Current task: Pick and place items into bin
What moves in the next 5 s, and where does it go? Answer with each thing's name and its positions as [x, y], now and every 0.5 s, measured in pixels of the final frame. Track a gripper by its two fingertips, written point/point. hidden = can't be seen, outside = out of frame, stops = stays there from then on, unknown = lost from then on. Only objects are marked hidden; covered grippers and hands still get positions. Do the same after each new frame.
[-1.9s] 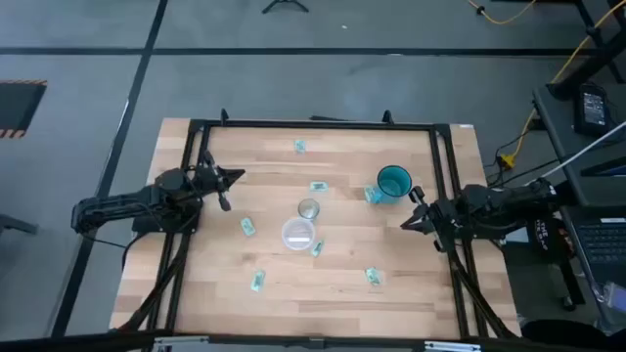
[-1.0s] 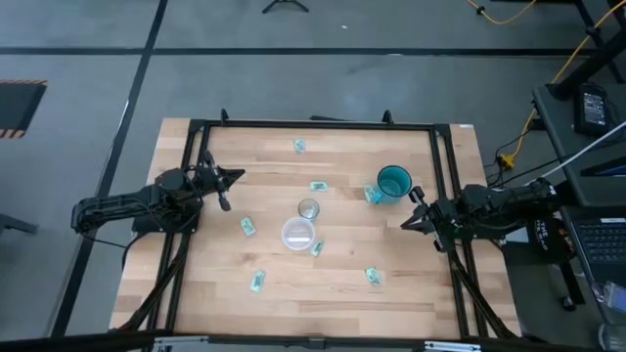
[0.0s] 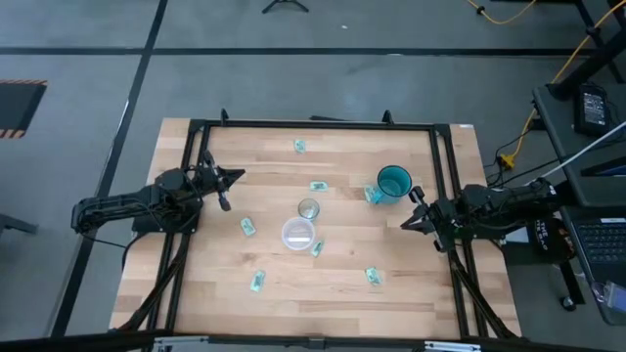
robot's left gripper: [245, 171]/[245, 171] [245, 171]/[245, 171] [245, 171]/[245, 171] [245, 171]/[245, 171] [245, 171]/[245, 171] [245, 171]/[245, 171] [245, 172]/[245, 172] [248, 184]/[248, 184] [248, 181]/[248, 182] [247, 177]/[248, 182] [245, 170]/[248, 180]
robot's right gripper: [403, 229]/[402, 227] [403, 229]/[402, 227] [403, 229]/[402, 227] [403, 229]/[402, 227] [403, 229]/[402, 227] [403, 229]/[402, 227] [403, 229]/[402, 227] [403, 229]/[402, 227] [397, 210]/[397, 208] [399, 194]/[399, 192] [385, 186]/[385, 184]

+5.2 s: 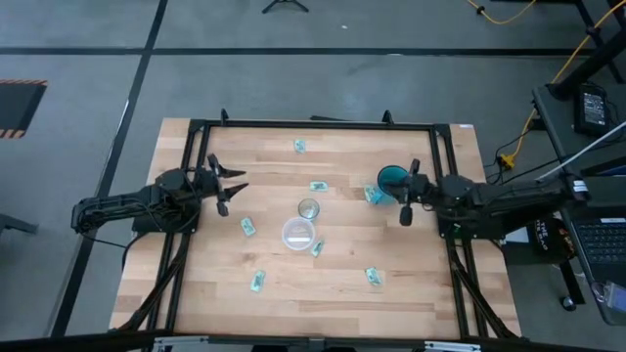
robot's left gripper: [246, 174]/[248, 185] [251, 180]/[253, 190] [256, 189]/[257, 200] [252, 210]/[253, 221] [253, 227]/[255, 237] [249, 233]/[251, 243] [249, 231]/[251, 240] [246, 228]/[249, 238] [245, 228]/[248, 237] [244, 227]/[247, 236] [248, 232]/[249, 236]
robot's right gripper: [378, 186]/[379, 185] [368, 187]/[368, 185] [367, 187]/[367, 186] [367, 195]/[367, 193] stops

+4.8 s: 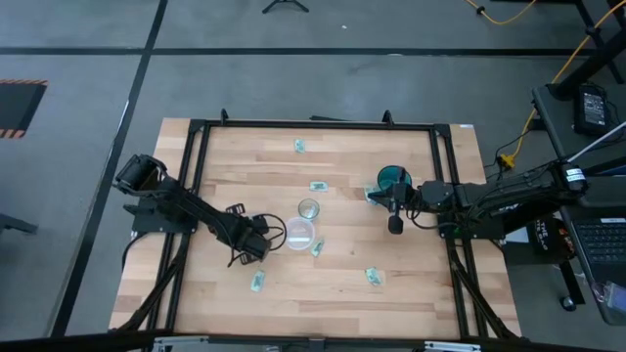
teal candy packet: hidden hidden hidden [255, 230] [268, 235] [275, 235] [290, 239] [292, 236] [295, 235] stops
robot's left gripper: [247, 230]/[249, 236] [249, 234]/[249, 234] [253, 236]/[253, 236] [255, 230]/[255, 230] [266, 238]/[266, 238] [272, 237]/[272, 237] [286, 239]/[286, 239] [294, 236]/[294, 237] [295, 237]/[295, 237] [295, 235]/[294, 235] [296, 229]/[296, 235]

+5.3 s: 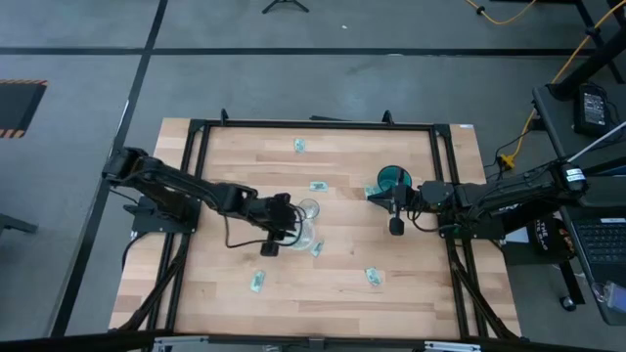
robot's left gripper: [295, 232]/[294, 236] [277, 223]/[277, 223] stops
robot's right gripper: [367, 200]/[368, 198] [369, 217]/[369, 217] [374, 233]/[374, 233] [372, 247]/[372, 247] [378, 276]/[378, 276] [378, 289]/[378, 287] [377, 294]/[379, 282] [378, 292]/[382, 280] [376, 289]/[380, 278] [373, 287]/[375, 276] [374, 281]/[374, 281]

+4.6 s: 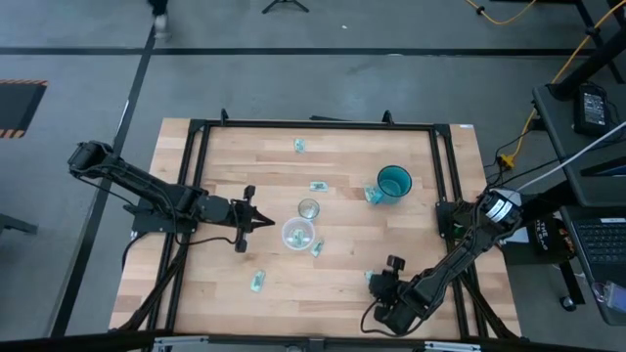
teal candy packet: [372, 278] [367, 271] [362, 265] [354, 257] [349, 240] [345, 233] [333, 222] [318, 209] hidden [309, 209] [309, 210]
robot's left gripper: [275, 223]/[275, 223] [275, 223]/[275, 223] [275, 223]/[275, 223] [274, 223]/[274, 224] [273, 224]/[273, 224] [275, 221]/[275, 221] [275, 212]/[275, 212] stops
robot's right gripper: [373, 286]/[375, 278] [374, 281]/[375, 281] [367, 271]/[367, 271] [358, 260]/[358, 260] [352, 240]/[352, 240] [349, 235]/[349, 235] [333, 219]/[333, 219] [321, 210]/[321, 210] [313, 210]/[313, 210] stops

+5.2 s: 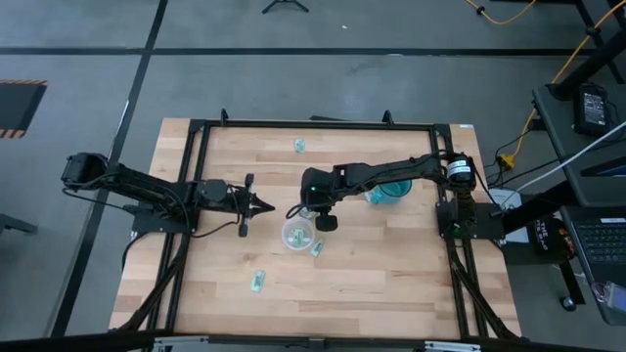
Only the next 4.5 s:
robot's left gripper: [276, 209]/[275, 209] [276, 209]/[275, 209] [276, 209]/[275, 209] [276, 209]/[276, 209] [276, 209]/[275, 209] [276, 209]/[275, 209] [276, 207]/[275, 212] [276, 211]/[274, 221] [273, 227]/[270, 238] [271, 245]/[271, 256]
robot's right gripper: [311, 209]/[311, 209] [310, 210]/[310, 210] [310, 212]/[310, 208] [310, 213]/[309, 206] [311, 207]/[310, 200] [319, 201]/[319, 201] [330, 207]/[330, 205] [335, 207]/[335, 205] stops

